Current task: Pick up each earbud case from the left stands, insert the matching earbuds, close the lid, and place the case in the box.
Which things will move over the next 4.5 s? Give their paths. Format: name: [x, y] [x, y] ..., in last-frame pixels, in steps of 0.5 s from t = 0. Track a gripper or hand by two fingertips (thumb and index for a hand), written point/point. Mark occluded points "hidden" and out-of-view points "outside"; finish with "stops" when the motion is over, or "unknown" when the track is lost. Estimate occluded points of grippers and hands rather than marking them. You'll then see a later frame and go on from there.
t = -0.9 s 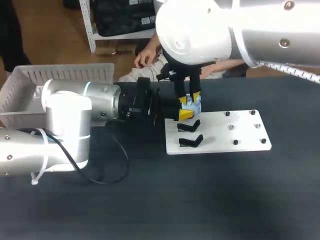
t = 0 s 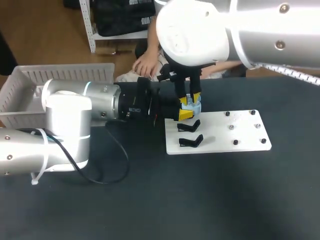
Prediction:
light blue earbud case: [191, 106] [191, 106] [191, 106] [191, 106] [191, 106] [191, 106] [191, 106] [185, 104] [148, 88] [102, 76]
human hand on the left: [154, 75]/[148, 77] [153, 71]/[149, 76] [153, 71]/[147, 74] [151, 74]/[143, 76] [155, 69]/[147, 71] [154, 70]/[149, 70] [153, 71]/[148, 71] [152, 74]/[146, 77] [158, 66]/[154, 69] [154, 73]/[146, 77]
human hand on the right: outside outside outside outside [183, 73]/[178, 77] [183, 71]/[179, 77] [184, 71]/[179, 77] [183, 70]/[178, 76] [180, 67]/[176, 72] [179, 64]/[180, 67]
robot's left gripper: [193, 106]/[192, 112] [193, 106]/[192, 112] [193, 106]/[192, 112] [193, 106]/[192, 112] [193, 106]/[192, 112] [193, 106]/[192, 112] [193, 106]/[192, 112] [191, 106]/[191, 112] [149, 89]/[149, 95] [93, 75]/[95, 80]
robot's right gripper: [189, 104]/[194, 102] [188, 104]/[193, 102] [187, 104]/[193, 102] [187, 105]/[193, 103] [176, 101]/[202, 93] [196, 86]/[228, 85] [198, 99]/[229, 99] [206, 84]/[238, 85] [218, 85]/[252, 88] [218, 85]/[252, 89]

